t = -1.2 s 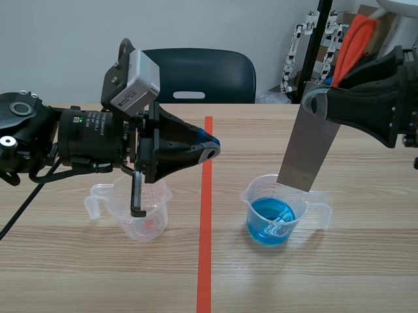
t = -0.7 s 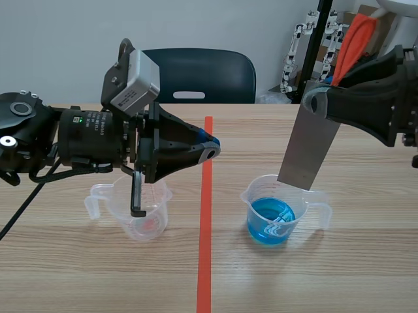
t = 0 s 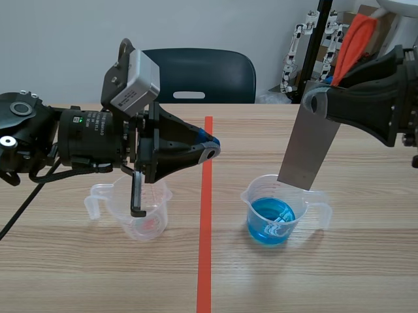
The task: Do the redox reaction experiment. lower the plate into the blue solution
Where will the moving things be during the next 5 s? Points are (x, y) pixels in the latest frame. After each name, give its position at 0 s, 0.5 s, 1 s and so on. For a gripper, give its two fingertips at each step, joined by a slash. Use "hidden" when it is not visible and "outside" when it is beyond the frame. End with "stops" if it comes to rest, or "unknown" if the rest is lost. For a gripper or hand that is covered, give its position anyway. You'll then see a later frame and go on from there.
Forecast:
metal plate with red ribbon loop: (314, 128) (306, 137) (296, 149) (289, 164) (283, 181) (279, 188) (277, 190) stops
robot's left gripper: (214, 143)/(214, 143) (214, 143)/(214, 143) (179, 150)/(179, 150) (78, 201)/(78, 201) outside outside outside (34, 282)/outside (32, 278)/outside (36, 281)/outside (36, 281)/outside
robot's right gripper: (315, 95)/(315, 94) (306, 106)/(306, 105) (294, 117)/(294, 117) (290, 139)/(290, 139) (282, 158)/(283, 157) (275, 168)/(275, 168) stops

